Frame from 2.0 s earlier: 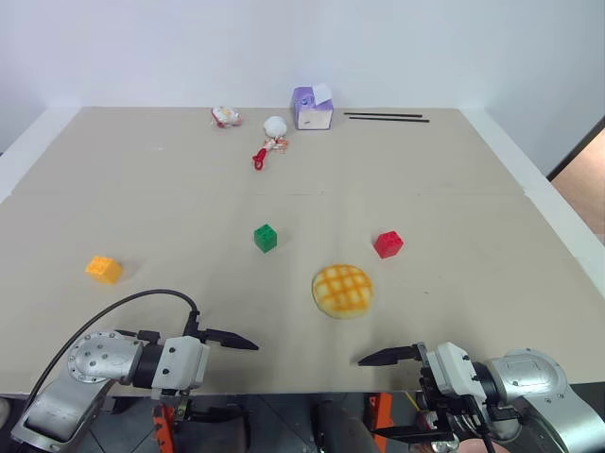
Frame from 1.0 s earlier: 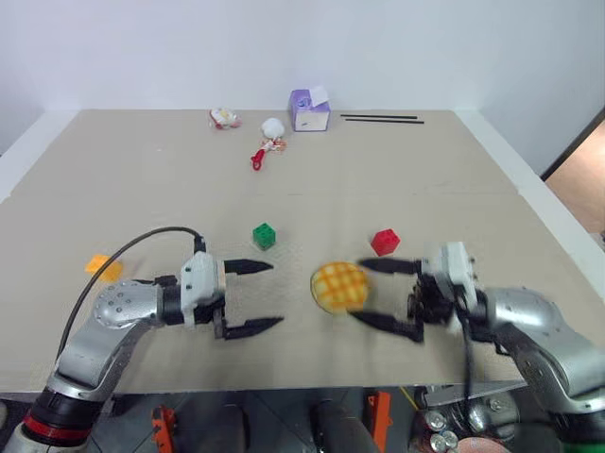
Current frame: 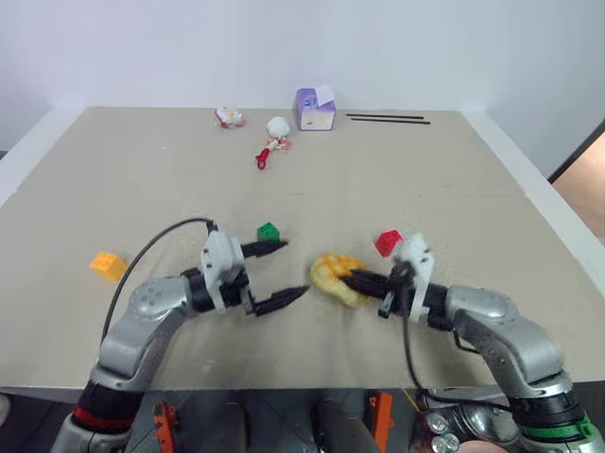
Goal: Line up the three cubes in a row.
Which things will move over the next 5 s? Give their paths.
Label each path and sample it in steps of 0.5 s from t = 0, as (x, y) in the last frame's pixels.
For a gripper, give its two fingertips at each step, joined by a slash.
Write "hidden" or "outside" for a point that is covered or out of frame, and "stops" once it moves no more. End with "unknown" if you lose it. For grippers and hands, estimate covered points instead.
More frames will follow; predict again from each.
round yellow bread bun: (341, 279) (424, 272) (506, 265) (523, 265) stops
red cube: (388, 243) (388, 243) (388, 243) (388, 243) (390, 243) (393, 240) (383, 254) (366, 279) (350, 303) stops
left gripper: (288, 243)/(310, 287) (333, 219)/(358, 263) (377, 195)/(406, 240) (353, 202)/(380, 244) (331, 207)/(357, 246) (329, 206)/(356, 243) (318, 219)/(341, 259) (299, 242)/(316, 287) (281, 265)/(291, 314) (276, 251)/(291, 292) (270, 237)/(289, 267)
right gripper: (348, 271)/(338, 278) (427, 258)/(417, 265) (507, 246)/(496, 251) (505, 213)/(469, 211) (430, 224)/(393, 229) (403, 232)/(379, 235) (385, 246)/(370, 254) (361, 269)/(356, 286) (337, 292)/(341, 317) (333, 265)/(335, 299) (331, 234)/(325, 271)

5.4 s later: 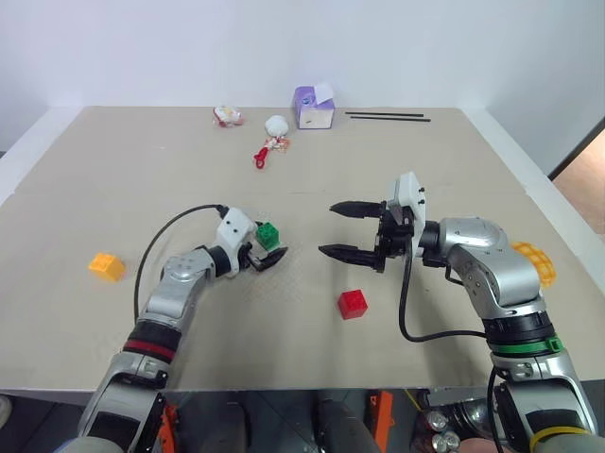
green cube: (266, 237) (269, 237) (277, 290) (292, 305) (297, 309) stops
yellow cube: (106, 268) (106, 268) (106, 268) (106, 268) (106, 268) (106, 268) (106, 268) (106, 268) (106, 268) (109, 269) (155, 272)
left gripper: (266, 225)/(288, 247) (271, 229)/(286, 242) (287, 283)/(293, 303) (303, 296)/(308, 317) (307, 293)/(311, 334) (231, 250)/(254, 279) (135, 210)/(179, 223) (107, 227)/(146, 240) (88, 247)/(127, 255) (103, 250)/(127, 254) (160, 253)/(174, 261)
right gripper: (329, 209)/(318, 248) (330, 207)/(319, 246) (343, 244)/(340, 290) (347, 258)/(347, 306) (347, 259)/(348, 308) (330, 242)/(328, 291) (308, 226)/(304, 276) (301, 227)/(297, 277) (301, 231)/(297, 280) (302, 230)/(298, 280) (314, 228)/(312, 281)

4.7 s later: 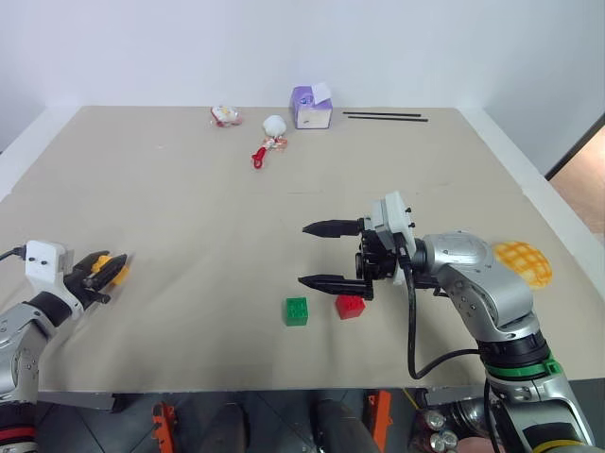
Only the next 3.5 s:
yellow cube: (111, 270) (185, 274) (248, 305) (247, 306) (242, 309) (238, 312) stops
left gripper: (110, 251)/(128, 254) (193, 254)/(205, 265) (264, 291)/(268, 310) (265, 293)/(267, 314) (261, 298)/(261, 319) (258, 300)/(256, 325) (258, 296)/(255, 336) (259, 294)/(254, 340)
right gripper: (302, 229)/(298, 279) (321, 226)/(321, 282) (337, 246)/(336, 299) stops

